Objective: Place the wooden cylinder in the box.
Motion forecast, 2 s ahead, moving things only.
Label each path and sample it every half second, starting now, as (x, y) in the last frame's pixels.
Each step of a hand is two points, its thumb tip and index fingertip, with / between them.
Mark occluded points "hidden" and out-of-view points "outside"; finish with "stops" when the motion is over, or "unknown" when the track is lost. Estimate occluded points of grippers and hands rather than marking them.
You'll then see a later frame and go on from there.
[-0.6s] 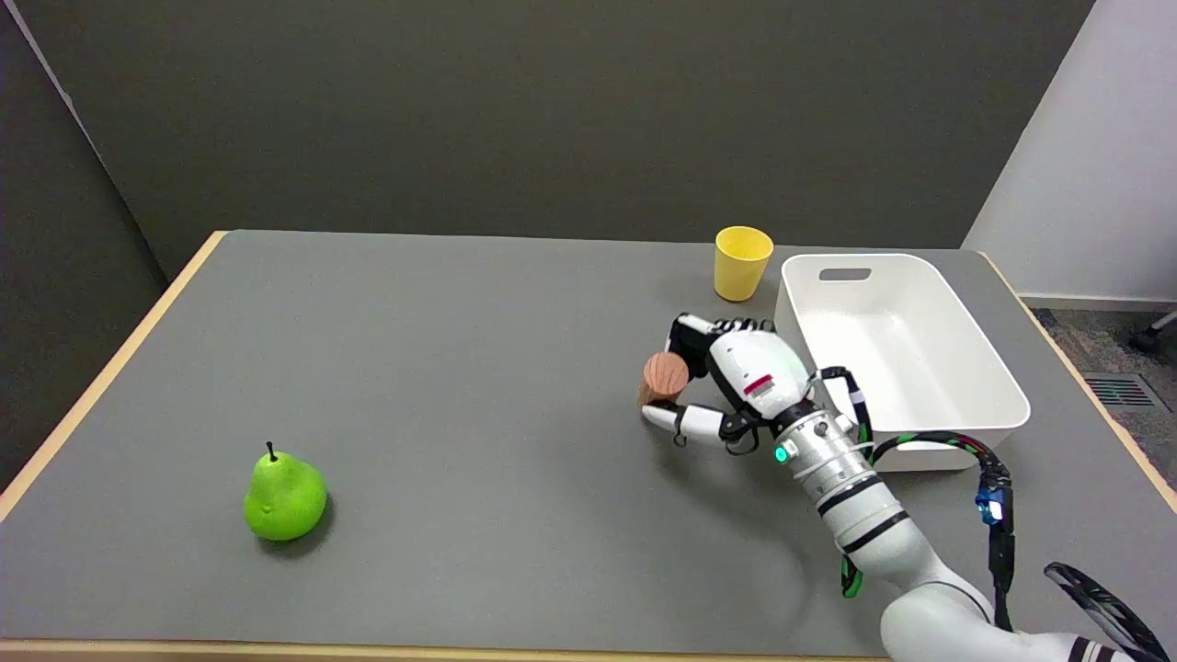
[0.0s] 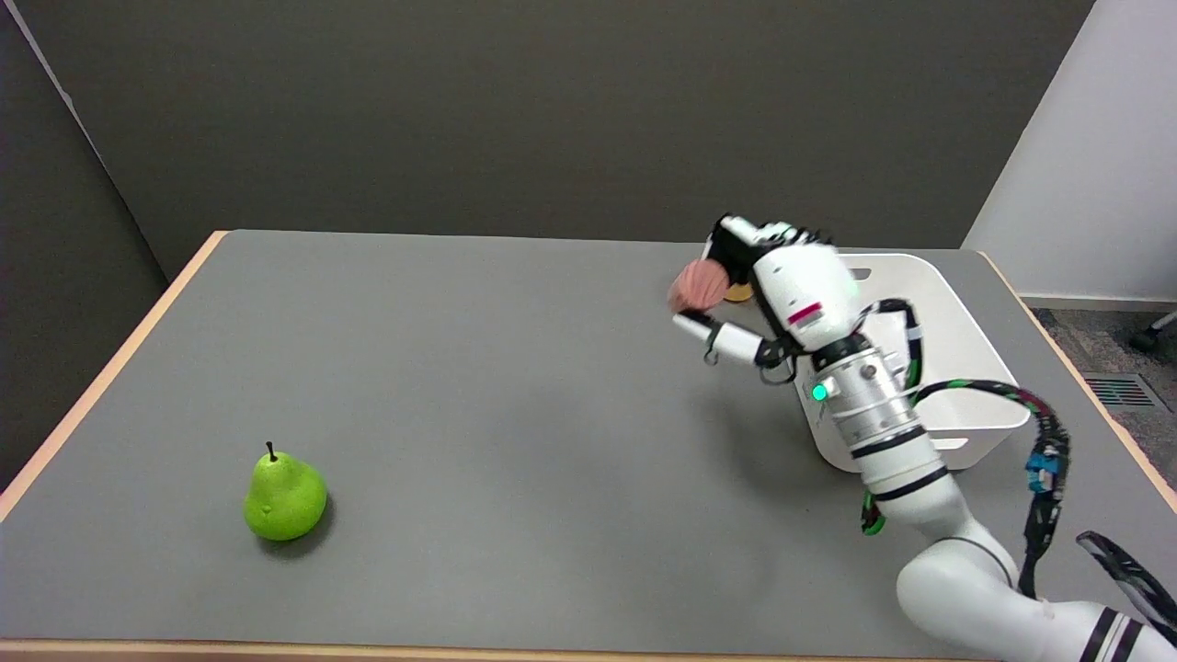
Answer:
wooden cylinder: (697, 289) (815, 222) (901, 250) (929, 282) (929, 360)
white robot hand: (675, 318)/(706, 259) (783, 250)/(826, 193) (874, 275)/(918, 224) (916, 280)/(936, 230) (890, 286)/(921, 228)

